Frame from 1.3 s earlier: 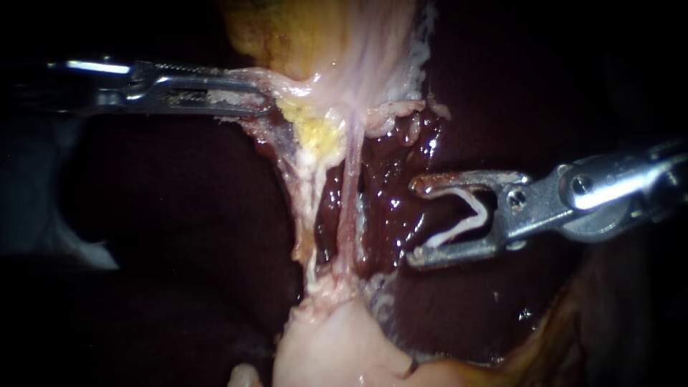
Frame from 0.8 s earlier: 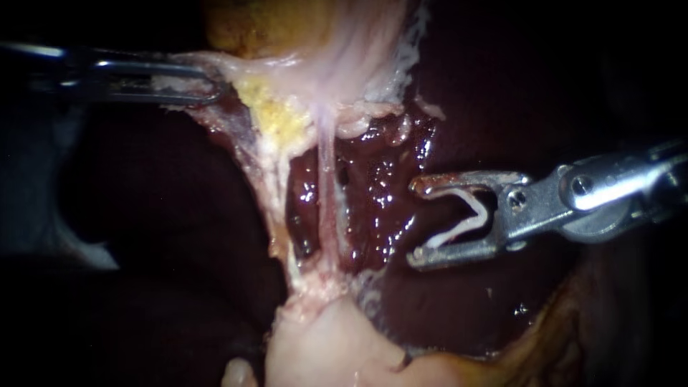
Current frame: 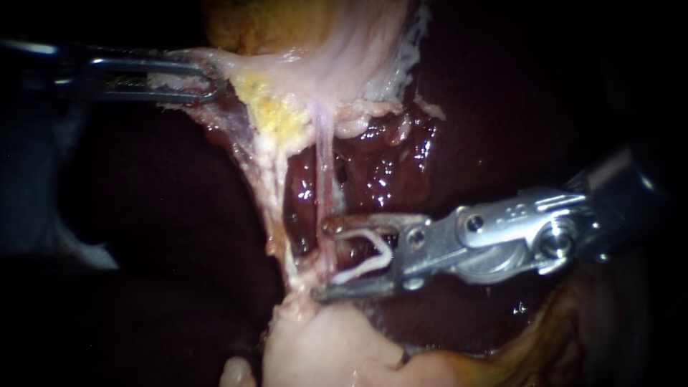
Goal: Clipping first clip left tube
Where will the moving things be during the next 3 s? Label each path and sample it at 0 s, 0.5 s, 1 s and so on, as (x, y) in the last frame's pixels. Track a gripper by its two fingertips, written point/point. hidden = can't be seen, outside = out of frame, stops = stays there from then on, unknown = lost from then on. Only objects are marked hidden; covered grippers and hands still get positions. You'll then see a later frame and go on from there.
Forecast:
white surgical clip: (362, 255) (342, 252) (309, 262) (274, 275) (252, 292) (238, 306) (235, 303)
right gripper: (325, 226)/(312, 295) (310, 226)/(297, 289) (279, 237)/(266, 298) (243, 252)/(232, 311) (219, 270)/(206, 328) (206, 287)/(193, 339) (203, 290)/(191, 332)

